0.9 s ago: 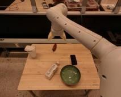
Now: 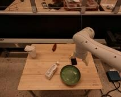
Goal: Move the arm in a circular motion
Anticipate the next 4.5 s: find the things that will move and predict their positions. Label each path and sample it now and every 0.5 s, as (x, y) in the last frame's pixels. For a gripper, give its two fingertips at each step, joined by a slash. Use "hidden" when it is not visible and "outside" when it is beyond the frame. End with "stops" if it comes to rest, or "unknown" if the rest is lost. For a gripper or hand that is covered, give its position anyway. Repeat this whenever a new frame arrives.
robot's right gripper: (86, 64)/(71, 59) (62, 70)/(46, 67) (41, 59)/(23, 61) (61, 44)/(46, 45) (80, 51)/(66, 47) (88, 75)/(75, 65) (85, 82)/(70, 72) (60, 68)/(43, 66) (43, 50)/(27, 51) (48, 39)/(33, 40)

